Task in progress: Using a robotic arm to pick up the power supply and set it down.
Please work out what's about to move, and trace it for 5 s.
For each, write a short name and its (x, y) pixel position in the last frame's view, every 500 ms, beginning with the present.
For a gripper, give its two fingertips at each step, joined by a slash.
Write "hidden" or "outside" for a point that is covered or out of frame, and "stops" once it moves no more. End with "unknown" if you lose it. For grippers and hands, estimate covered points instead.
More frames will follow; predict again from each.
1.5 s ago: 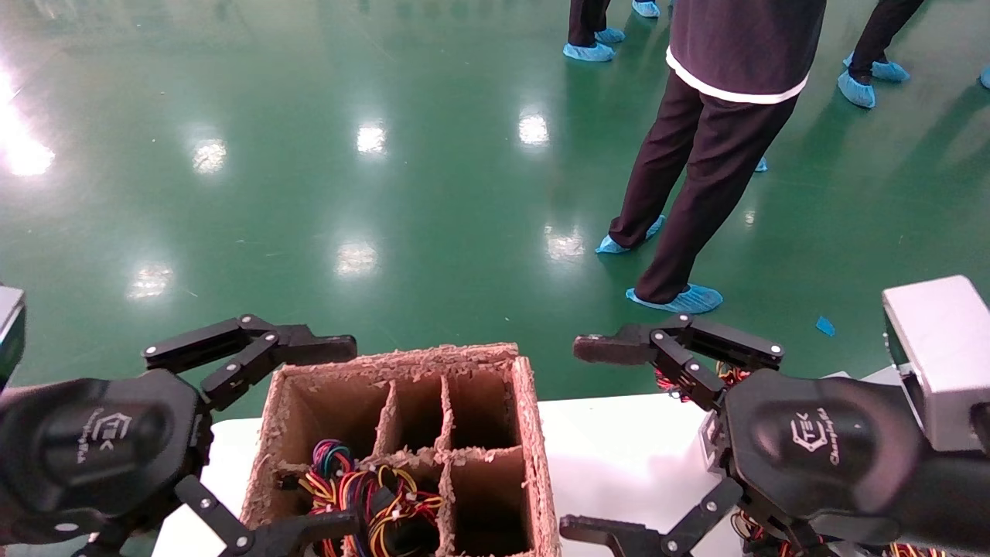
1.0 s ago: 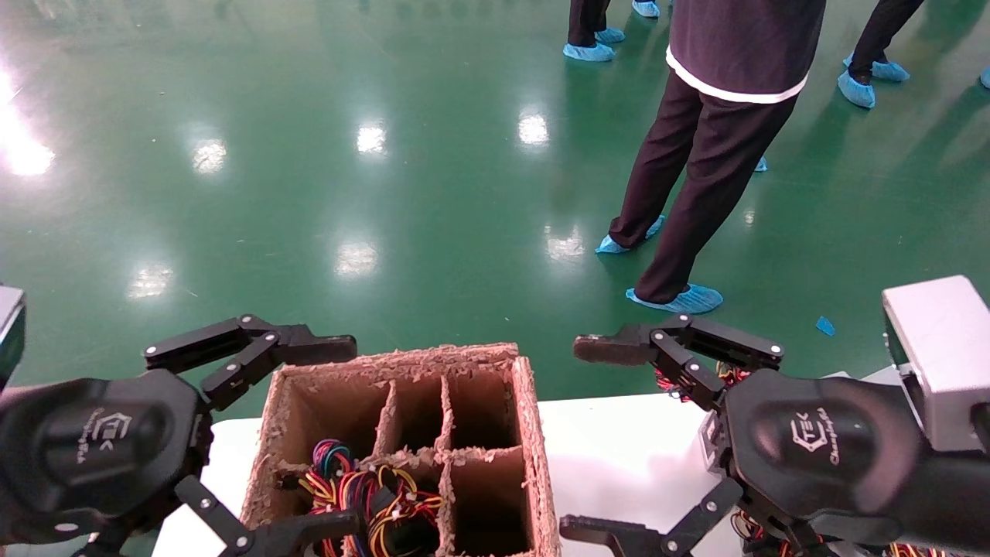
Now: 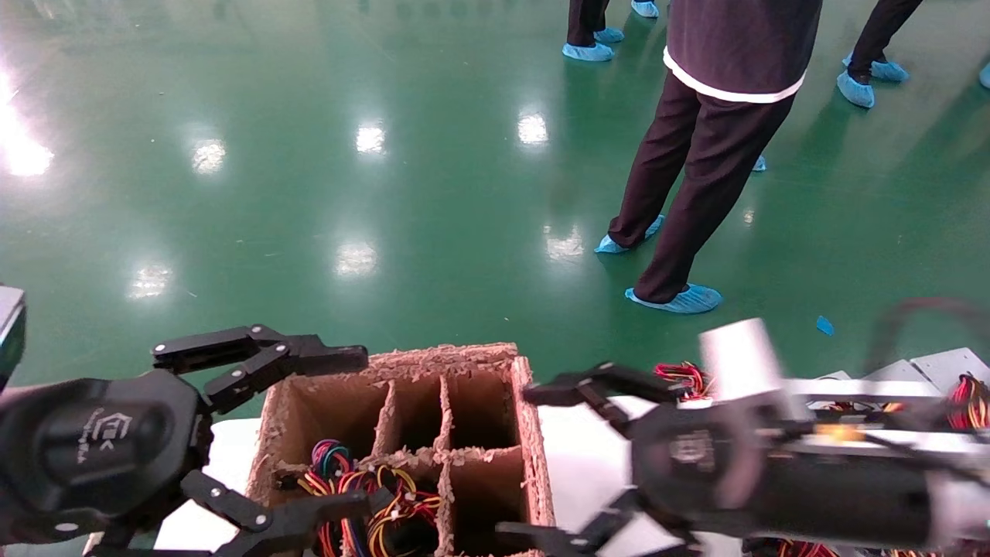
grey power supply with coloured cables: (393, 521) (393, 521) (393, 521) (393, 521) (392, 521) (384, 513) (398, 487) (422, 449) (575, 248) (773, 209) (937, 306)
robot's left gripper: (361, 510)/(362, 365) (377, 475)/(376, 389) (384, 442)/(383, 416) (384, 433)/(384, 425) stops
robot's right gripper: (515, 526)/(529, 415) outside/(431, 471) outside/(400, 486) outside/(398, 494) (388, 538)/(392, 513) (385, 509)/(386, 503) (416, 477)/(417, 471) (477, 365)/(478, 361) (648, 141)/(649, 138) (948, 80)/(948, 78) outside

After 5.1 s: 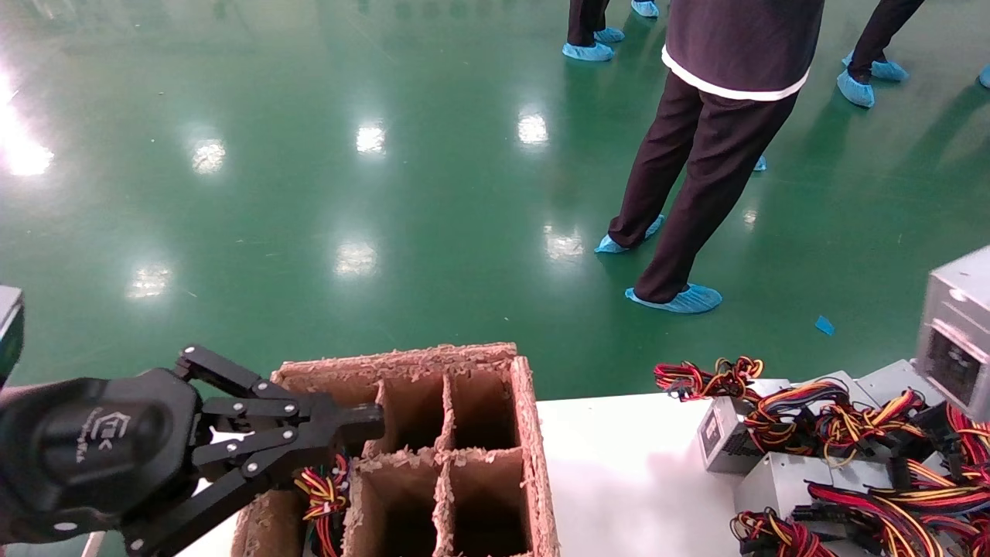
grey power supply with coloured cables: (970, 325) (951, 395) (931, 464) (858, 372) (784, 373) (721, 408) (698, 440) (695, 415) (687, 400) (716, 446) (707, 447)
robot's right gripper: outside outside outside outside (895, 274)/(896, 272) (809, 329)/(811, 328) (728, 339)/(729, 338) (742, 326)/(744, 325) (754, 350)/(755, 350) (766, 382)/(767, 381) (765, 405)/(767, 404)

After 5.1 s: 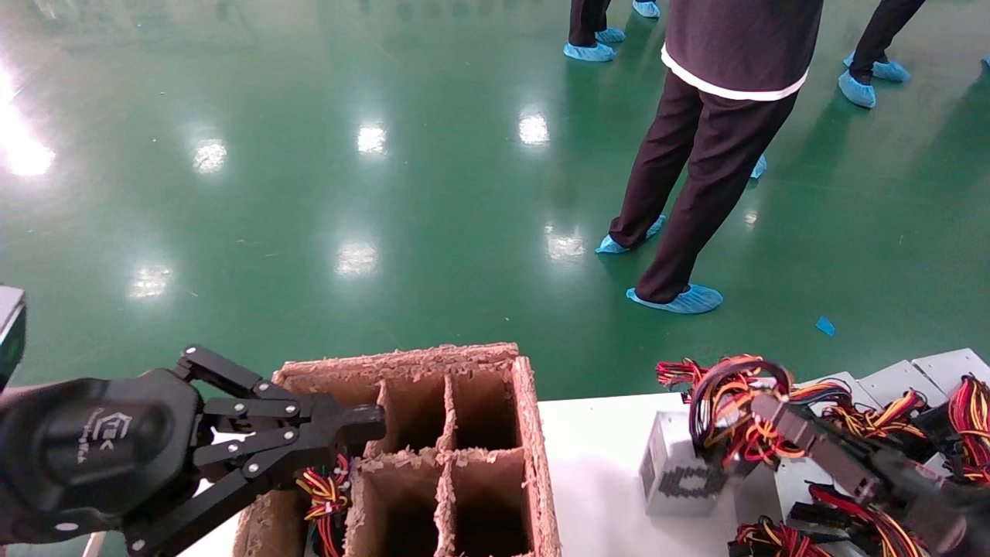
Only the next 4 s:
grey power supply with coloured cables: (702, 444) (709, 459) (714, 467) (724, 464) (738, 464) stops
robot's left gripper: (384, 433)/(384, 425) (384, 433)/(384, 425) (384, 433)/(384, 425) (384, 433)/(384, 425) (384, 433)/(384, 425) (384, 433)/(384, 425) (384, 433)/(384, 424) (384, 435)/(384, 422) (381, 457)/(380, 402)
robot's right gripper: (765, 413)/(767, 412) (780, 439)/(781, 438) (789, 433)/(792, 431) (799, 410)/(811, 402) (804, 427)/(827, 410) (822, 455)/(851, 436) (876, 427)/(896, 390) (941, 470)/(933, 396) (893, 553)/(869, 430)

